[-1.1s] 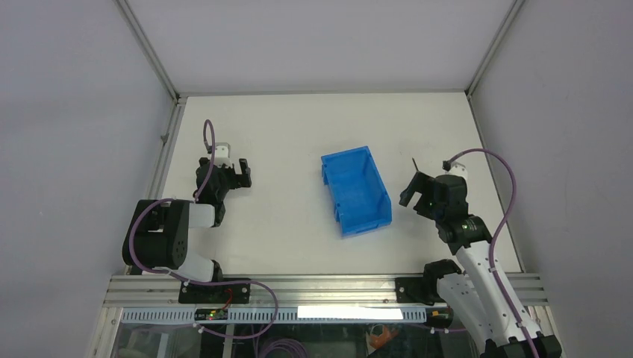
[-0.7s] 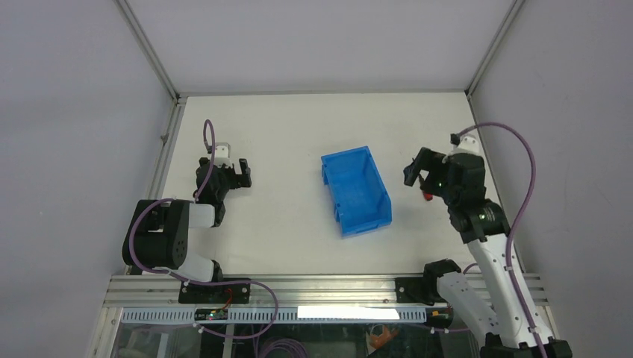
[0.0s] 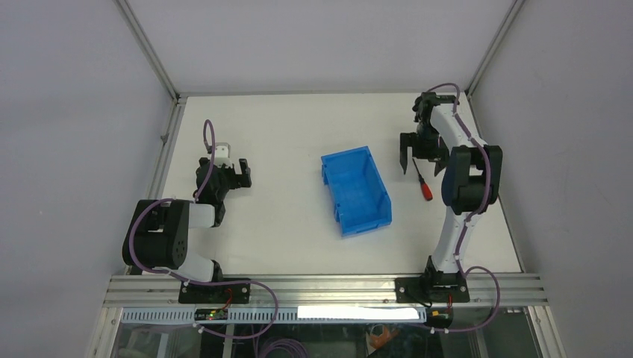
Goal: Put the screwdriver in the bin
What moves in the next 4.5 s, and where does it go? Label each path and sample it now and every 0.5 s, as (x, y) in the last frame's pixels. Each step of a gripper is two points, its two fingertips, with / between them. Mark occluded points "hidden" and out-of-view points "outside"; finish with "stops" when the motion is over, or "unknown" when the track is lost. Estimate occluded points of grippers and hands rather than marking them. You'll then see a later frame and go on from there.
red-handled screwdriver: (422, 182) (422, 180) (419, 170) (402, 165) (369, 189) (355, 196) (359, 197) (364, 194) stops
robot's right gripper: (406, 173)/(435, 174) (416, 188)/(421, 189) (420, 177)/(423, 178) (400, 165)/(404, 165) (359, 191)/(363, 191) (351, 198)/(356, 197) (352, 193)/(360, 192) (353, 167)/(384, 163) (397, 180)/(426, 185) (399, 182)/(428, 189)

